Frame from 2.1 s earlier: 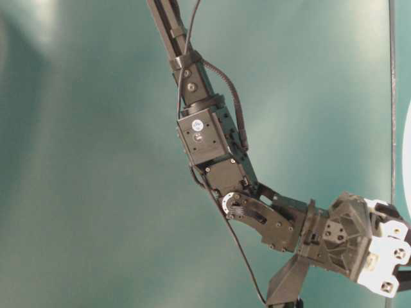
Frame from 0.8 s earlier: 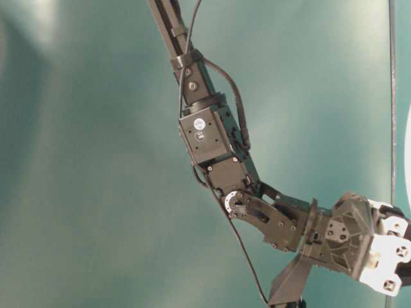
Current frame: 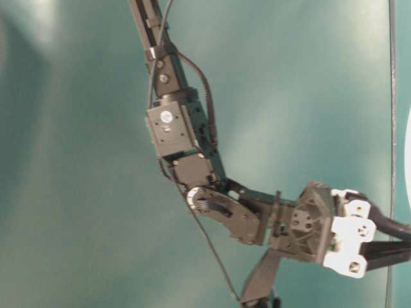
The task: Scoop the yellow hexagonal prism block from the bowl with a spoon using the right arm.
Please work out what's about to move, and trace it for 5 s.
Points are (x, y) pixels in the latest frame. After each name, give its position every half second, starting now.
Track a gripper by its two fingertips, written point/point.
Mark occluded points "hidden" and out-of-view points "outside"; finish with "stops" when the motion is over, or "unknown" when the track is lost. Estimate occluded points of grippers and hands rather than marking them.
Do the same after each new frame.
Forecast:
yellow hexagonal block: hidden hidden hidden hidden hidden hidden hidden (325, 209) (344, 163) hidden hidden
robot's right gripper: outside outside/(393, 285) outside outside outside outside (370, 275)/(366, 250) (316, 234)/(317, 213) (342, 179)/(339, 164) (347, 166)/(343, 146) (364, 144)/(356, 134)

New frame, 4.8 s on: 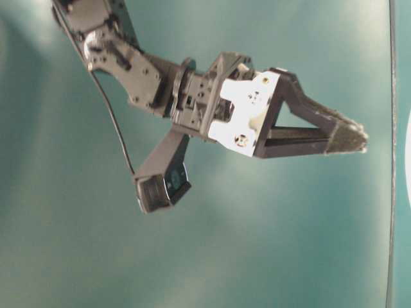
robot's right gripper: (355, 158)/(350, 141) (324, 95)/(325, 100) outside/(361, 21) outside outside outside outside outside outside outside outside

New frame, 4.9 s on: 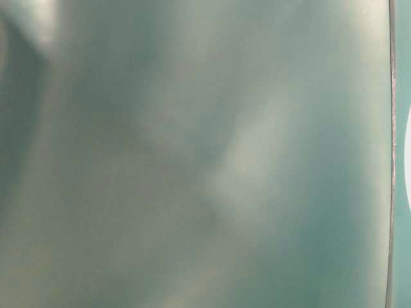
red spoon: hidden (408, 56) (397, 63) (385, 70) (392, 72) (406, 74) (398, 89) (390, 118) (362, 154) (369, 121) (376, 88)
robot's right gripper: outside outside (332, 6)/(338, 17) (348, 57)/(350, 59) (385, 68)/(378, 70) outside outside outside/(403, 143) (320, 135)/(321, 129) (330, 66)/(332, 60) (330, 65)/(330, 58)

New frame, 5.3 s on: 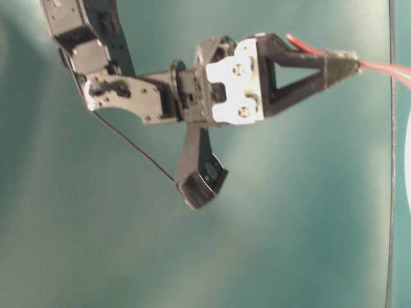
yellow hexagonal block: hidden hidden hidden hidden hidden hidden hidden (408, 184) (377, 176) (340, 172) (311, 170)
red spoon: (380, 67) (394, 75) (408, 82) (404, 109) (400, 136) (401, 123) (402, 108) (400, 115) (373, 121) (339, 119) (312, 117)
white bowl: (408, 159) (408, 159) (408, 159) (406, 152) (405, 145) (406, 152) (407, 159) stops
robot's right gripper: (353, 69)/(350, 61) (373, 76)/(369, 68) (402, 90)/(395, 80) outside/(410, 115) outside/(407, 154) outside/(409, 153) outside (384, 121)/(388, 106) (347, 106)/(357, 93) (308, 101)/(322, 89) (284, 98)/(301, 88)

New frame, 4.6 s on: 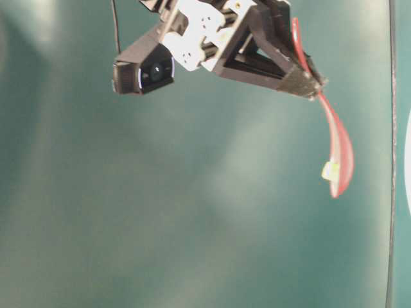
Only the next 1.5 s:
yellow hexagonal block: (331, 171) (303, 170) (282, 168) (281, 167)
red spoon: (330, 118) (305, 117) (286, 115) (285, 115)
robot's right gripper: (301, 100)/(316, 89) (279, 98)/(296, 88) (254, 94)/(273, 85) (254, 93)/(274, 85)

